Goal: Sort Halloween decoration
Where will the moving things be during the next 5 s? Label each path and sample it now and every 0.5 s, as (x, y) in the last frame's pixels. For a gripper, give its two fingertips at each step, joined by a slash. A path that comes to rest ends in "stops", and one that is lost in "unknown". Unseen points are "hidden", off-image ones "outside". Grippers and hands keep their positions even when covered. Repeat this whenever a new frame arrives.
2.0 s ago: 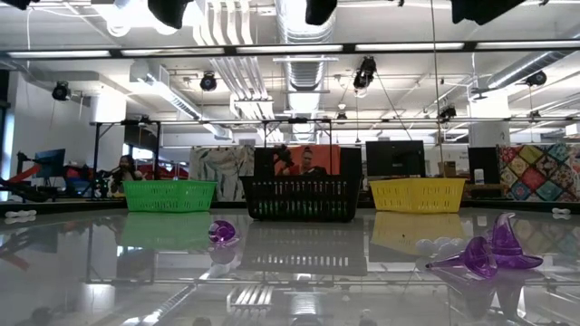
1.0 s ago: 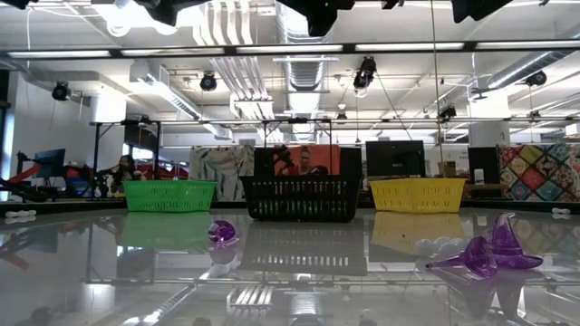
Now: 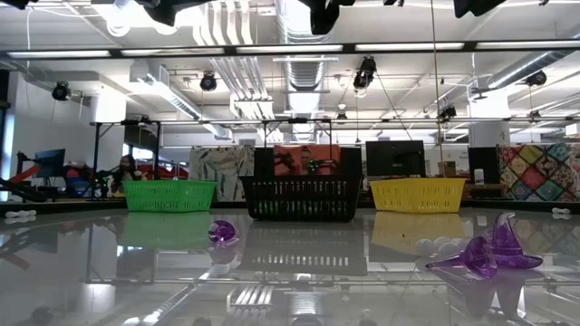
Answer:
purple translucent witch hat: (222, 232) (222, 232) (222, 232) (222, 232) (222, 232) (222, 232) (222, 232) (222, 232) (222, 227) (211, 172) hidden
robot's left gripper: outside outside (249, 18)/(251, 10) (250, 17)/(252, 8) (250, 16)/(252, 7) (231, 45)/(224, 32) (231, 140)/(213, 136) (235, 209)/(223, 220) (228, 236)/(225, 240) (212, 162)/(212, 162) (177, 117)/(177, 117)
robot's right gripper: outside outside (326, 75)/(327, 75) (419, 136)/(420, 136) (404, 134)/(411, 132) (399, 122)/(407, 121) (394, 107)/(402, 107) stops

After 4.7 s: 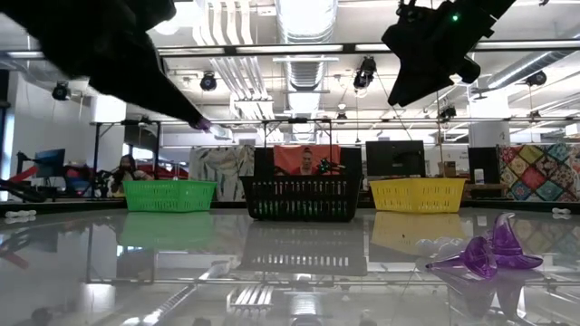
purple translucent witch hat: hidden hidden hidden hidden hidden hidden hidden hidden hidden (389, 61) (303, 70)
robot's left gripper: (200, 122)/(200, 122) (165, 133)/(165, 133) (157, 154)/(158, 155) (165, 151)/(170, 153) (208, 102)/(211, 100) (209, 89)/(213, 86) (209, 89)/(213, 86) (209, 86)/(212, 82) (211, 75)/(213, 70) (208, 32)/(208, 23) outside
robot's right gripper: (391, 104)/(400, 105) (391, 104)/(400, 105) (391, 105)/(400, 106) (390, 109)/(398, 113) (429, 93)/(433, 109) outside outside outside outside (516, 119)/(515, 119) (269, 56)/(270, 56)

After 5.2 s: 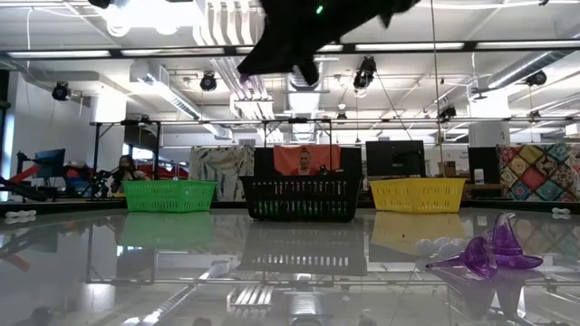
purple translucent witch hat: (246, 76) (206, 114) hidden hidden hidden hidden hidden hidden hidden hidden hidden
robot's left gripper: outside outside outside outside outside outside (143, 20)/(138, 1) (5, 130)/outside outside outside outside
robot's right gripper: (242, 71)/(242, 71) (207, 106)/(207, 106) (186, 114)/(187, 114) (187, 125)/(191, 127) (188, 119)/(198, 123) (250, 92)/(255, 96) (320, 29)/(320, 39) (327, 26)/(327, 35) (328, 30)/(328, 38) (329, 35)/(329, 43) (329, 36)/(329, 44)

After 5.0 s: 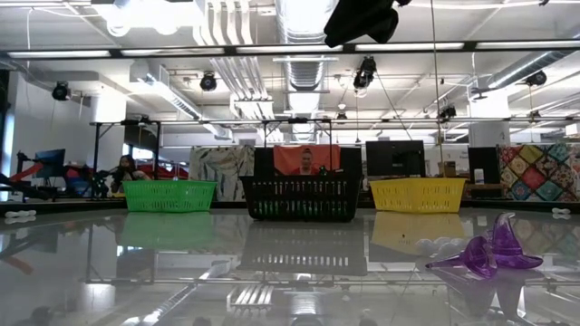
robot's right gripper: (329, 36)/(329, 44) (329, 36)/(329, 43) (334, 39)/(333, 46) (293, 13)/(292, 21) (293, 9)/(291, 15) outside/(289, 2) outside outside outside outside outside

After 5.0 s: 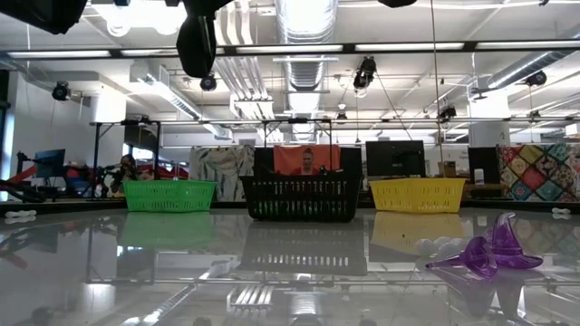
robot's left gripper: outside outside outside outside outside outside outside outside outside outside (326, 38)/(326, 38)
robot's right gripper: outside outside outside outside outside outside outside outside outside outside (397, 18)/(397, 27)

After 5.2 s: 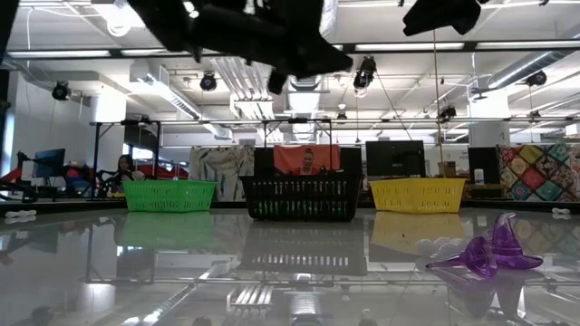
white plastic bone: (440, 246) (440, 246) (440, 246) (440, 246) (440, 246) (440, 246) (440, 246) (440, 246) (435, 246) (422, 245) (411, 244)
robot's left gripper: (347, 64)/(347, 64) (372, 100)/(372, 100) (393, 125)/(393, 125) (393, 140)/(395, 140) (396, 136)/(402, 133) (352, 3)/outside outside outside outside stops
robot's right gripper: (405, 24)/(405, 33) (417, 41)/(416, 49) (439, 20)/(434, 31) (438, 15)/(433, 26) (438, 14)/(433, 26) (438, 9)/(437, 23) (468, 81)/(459, 89) (425, 169)/(406, 171) (442, 248)/(410, 241) (427, 246)/(407, 240) (406, 219)/(383, 215)

